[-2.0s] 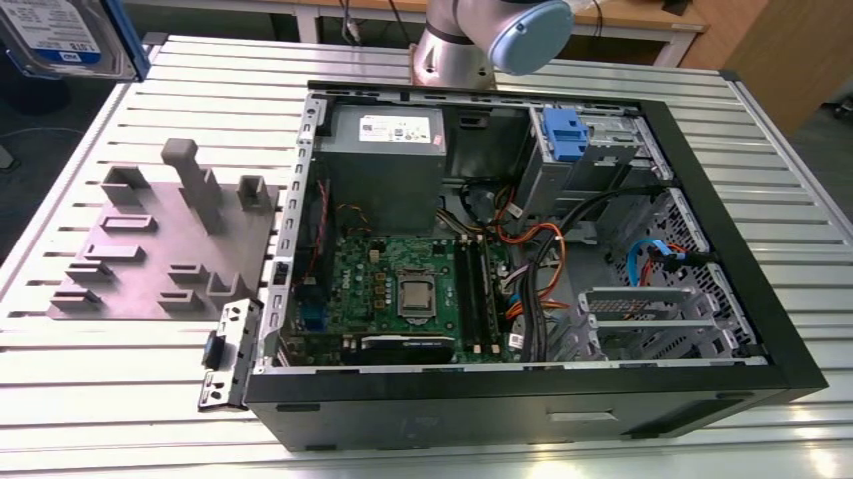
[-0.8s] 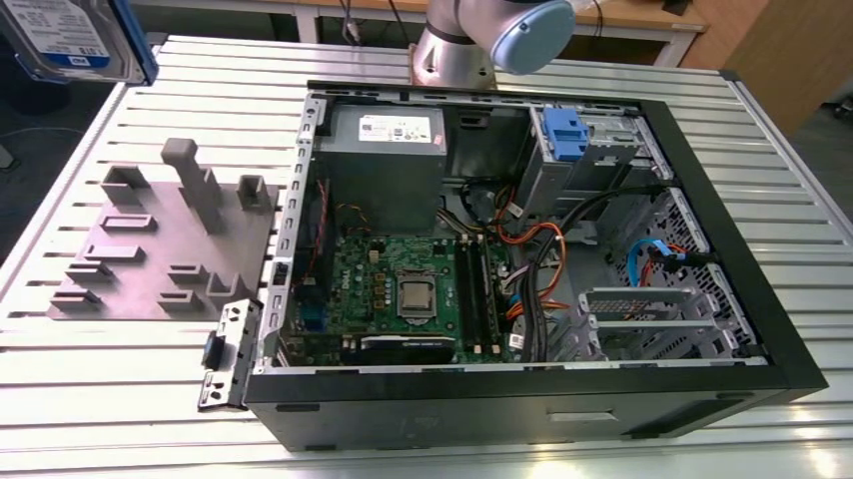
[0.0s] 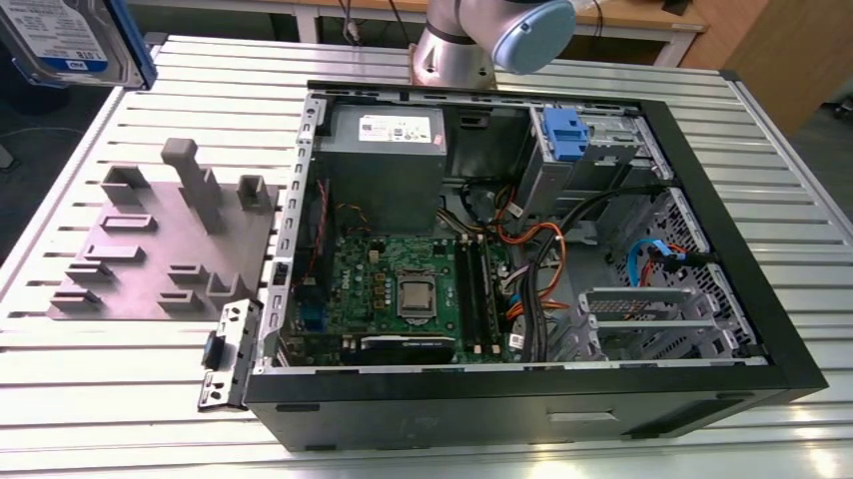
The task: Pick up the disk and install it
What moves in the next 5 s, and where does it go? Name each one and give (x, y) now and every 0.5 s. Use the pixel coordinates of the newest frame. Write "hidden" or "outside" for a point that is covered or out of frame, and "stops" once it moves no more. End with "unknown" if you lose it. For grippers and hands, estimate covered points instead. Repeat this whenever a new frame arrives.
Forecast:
hard drive in blue caddy: (64, 28) (67, 28) (70, 29) (73, 29) (76, 29) (78, 30) (81, 30) (83, 30) stops

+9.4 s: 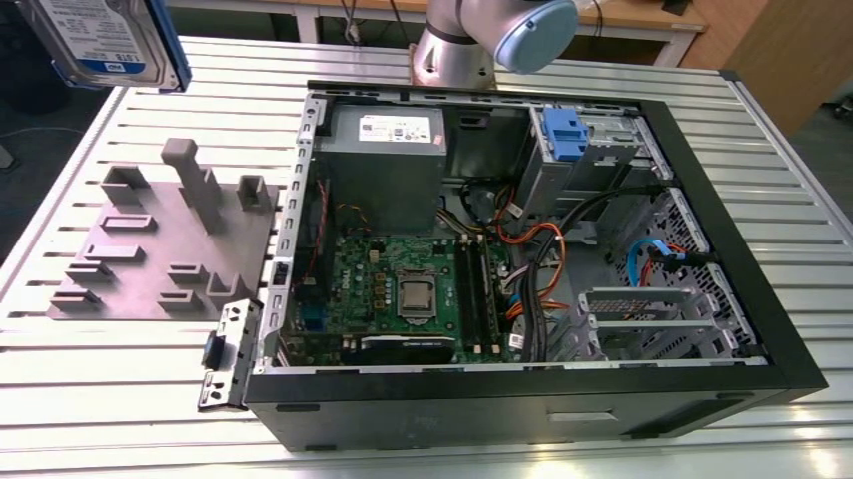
hard drive in blue caddy: (103, 31) (104, 31) (106, 31) (107, 31) (107, 31) (109, 31) (112, 31) (116, 31) (120, 32) stops

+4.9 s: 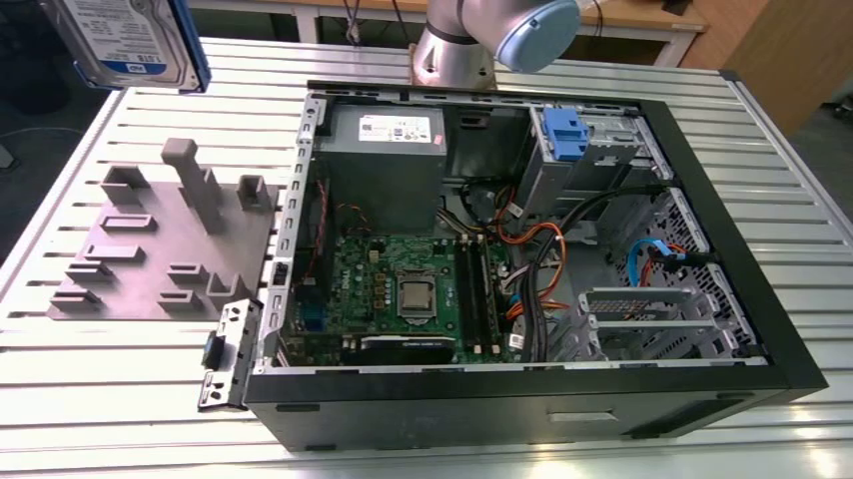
hard drive in blue caddy: (124, 32) (126, 32) (127, 32) (128, 32) (129, 32) (131, 32) (132, 32) (135, 32) stops

